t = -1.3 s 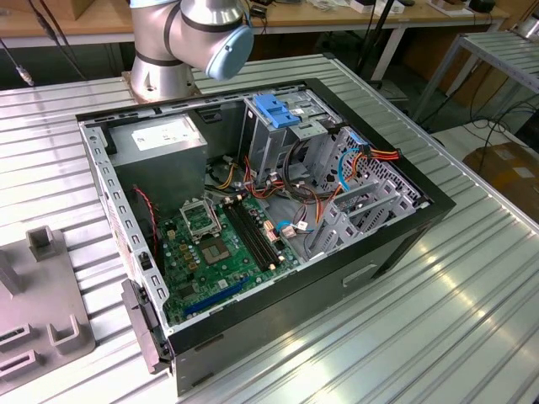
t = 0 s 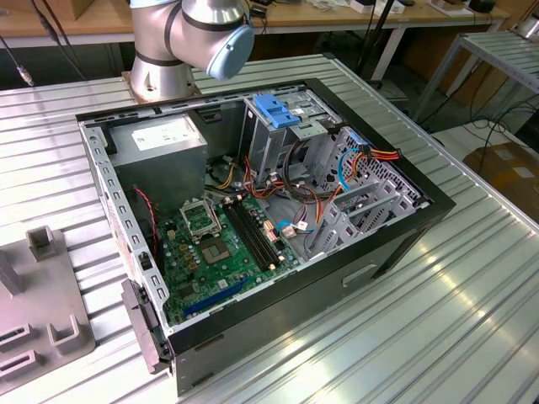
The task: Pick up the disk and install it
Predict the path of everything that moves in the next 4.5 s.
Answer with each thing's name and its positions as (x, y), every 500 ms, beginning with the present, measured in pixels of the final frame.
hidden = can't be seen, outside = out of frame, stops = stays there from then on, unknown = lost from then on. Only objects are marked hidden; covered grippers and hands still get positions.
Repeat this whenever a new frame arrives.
hard disk in blue caddy: hidden hidden hidden hidden hidden hidden (2, 124) (3, 118) (6, 111) (8, 104)

